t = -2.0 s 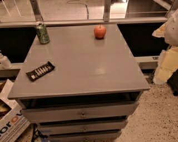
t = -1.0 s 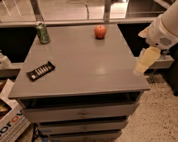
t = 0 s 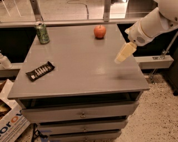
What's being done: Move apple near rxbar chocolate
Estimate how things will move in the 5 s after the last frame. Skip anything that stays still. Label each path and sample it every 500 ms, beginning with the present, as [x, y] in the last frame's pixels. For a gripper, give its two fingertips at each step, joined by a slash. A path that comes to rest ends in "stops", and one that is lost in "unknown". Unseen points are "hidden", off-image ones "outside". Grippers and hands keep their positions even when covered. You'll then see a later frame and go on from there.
red apple: [100, 32] [100, 32] [100, 32] [100, 32] [100, 32] [99, 32] [97, 32] [96, 31] [97, 31] [98, 33] [97, 40]
robot gripper: [117, 62]/[125, 31] [112, 56]/[123, 28] [107, 49]/[120, 25] [101, 45]/[115, 27] [96, 43]/[109, 27] [91, 41]/[103, 27] [88, 38]/[97, 27] [89, 36]/[95, 29] [92, 35]/[96, 29] [93, 38]/[97, 30] [91, 45]/[96, 37]

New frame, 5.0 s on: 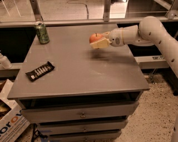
red apple: [97, 40] [95, 42] [90, 49] [81, 56] [70, 62] [59, 64] [51, 66] stops
robot gripper: [91, 45]/[96, 37] [90, 47]/[94, 38] [84, 54]/[88, 45] [76, 63]/[80, 51] [65, 70]/[67, 56] [56, 74]/[56, 57] [48, 77]/[49, 58] stops

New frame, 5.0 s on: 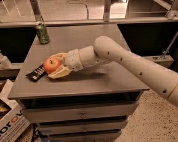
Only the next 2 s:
robot gripper: [49, 76]/[50, 58] [52, 79]/[54, 54] [56, 83]/[58, 50] [61, 75]/[65, 42] [66, 66]/[71, 34]

